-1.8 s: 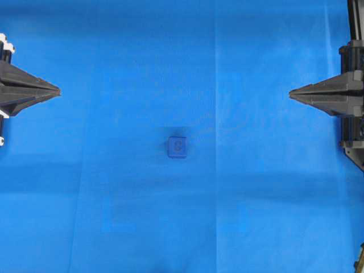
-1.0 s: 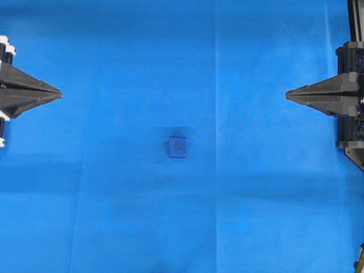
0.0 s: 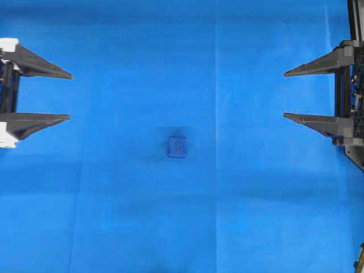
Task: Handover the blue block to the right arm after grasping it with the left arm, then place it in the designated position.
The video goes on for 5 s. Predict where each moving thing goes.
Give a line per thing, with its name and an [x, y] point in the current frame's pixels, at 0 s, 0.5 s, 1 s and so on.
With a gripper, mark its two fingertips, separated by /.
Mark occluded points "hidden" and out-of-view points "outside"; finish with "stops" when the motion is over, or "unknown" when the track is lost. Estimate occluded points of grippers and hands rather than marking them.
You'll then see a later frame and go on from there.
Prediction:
robot's left gripper: [71, 71]/[65, 122] [129, 73]/[126, 123] [182, 75]/[181, 125] [190, 85]/[191, 132] [185, 106]/[186, 150] [183, 108]/[183, 151] [182, 108]/[183, 151] [182, 107]/[183, 151] [183, 111]/[183, 153] [183, 124]/[184, 162] [180, 132]/[182, 167]
robot's right gripper: [290, 120]/[288, 69] [289, 120]/[287, 69] [288, 120]/[286, 69] [288, 120]/[286, 69] [288, 120]/[285, 69] [287, 120]/[285, 70] [287, 120]/[285, 70] [287, 120]/[284, 70] [285, 121]/[283, 70] [283, 121]/[281, 71] [281, 119]/[280, 69]

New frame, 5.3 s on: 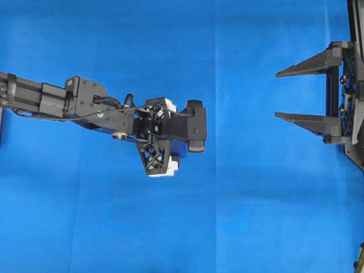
blue block: [177, 147] [177, 148] [176, 146] [172, 137] [166, 125] [163, 122] [159, 118] [154, 115] [148, 112] [140, 109] [131, 108]
robot's left gripper: [181, 134]/[182, 168] [182, 145]/[182, 165] [180, 145]/[180, 165] [179, 131]/[179, 155] [171, 114]/[171, 140] [168, 110]/[167, 137] [168, 110]/[167, 137] [168, 110]/[167, 137] [164, 108]/[163, 135] [144, 100]/[142, 128] [141, 99]/[138, 127]

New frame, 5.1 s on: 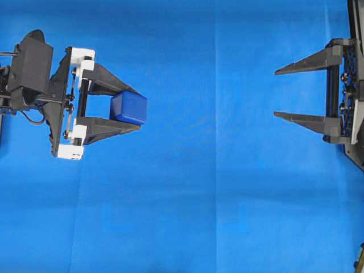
robot's left gripper: [141, 99]/[138, 127] [141, 97]/[139, 125] [142, 95]/[139, 123] [142, 95]/[139, 123] [142, 95]/[139, 123] [142, 95]/[139, 123] [142, 95]/[139, 123] [142, 95]/[140, 123] [142, 92]/[141, 120] stops
robot's right gripper: [279, 120]/[278, 69] [278, 126]/[281, 81] [277, 132]/[282, 109] [277, 132]/[281, 111] [277, 132]/[282, 111] [267, 132]/[270, 109] [214, 130]/[206, 106] [152, 126]/[134, 101] [141, 126]/[122, 101] [138, 116]/[127, 101] [138, 115]/[127, 100]

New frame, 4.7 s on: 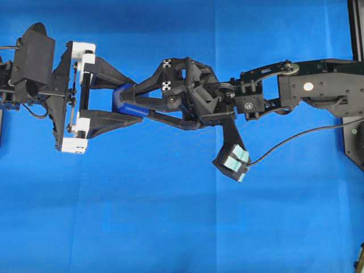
blue block: [130, 101] [130, 101] [130, 100] [164, 98] [192, 94] [203, 91] [206, 96] [211, 97] stops
robot's left gripper: [143, 91]/[141, 118] [143, 89]/[141, 119] [144, 77]/[141, 128] stops
robot's right gripper: [138, 115]/[127, 100] [138, 115]/[127, 100] [138, 113]/[127, 98] [164, 112]/[155, 98] [209, 105]/[203, 89] [212, 103]/[207, 86] [214, 110]/[211, 86] [217, 109]/[218, 85] stops

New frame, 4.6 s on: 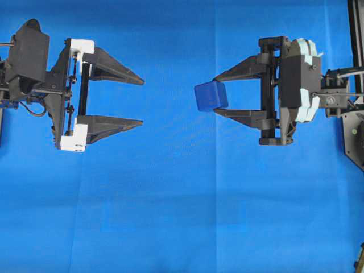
blue block: [212, 96] [213, 98] [214, 99] [225, 109] [228, 110] [214, 121] [191, 137] [175, 148] [170, 149] [171, 146] [173, 145]
robot's right gripper: [217, 109]/[218, 85] [217, 109]/[218, 85] [217, 110]/[218, 87] [229, 121]/[231, 99] [232, 121]/[234, 99] [215, 135]/[216, 114] [190, 151]/[190, 133] [174, 161]/[175, 145] [171, 159]/[172, 143] [173, 158]/[174, 142] [174, 163]/[176, 133]

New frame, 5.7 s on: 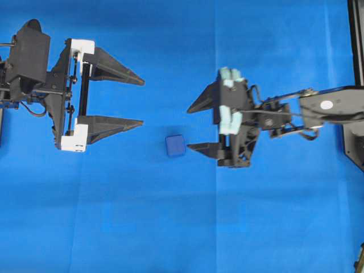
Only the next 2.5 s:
robot's right gripper: [186, 152]/[189, 111] [216, 132]/[220, 87] [221, 135]/[222, 88] [239, 130]/[236, 81] stops

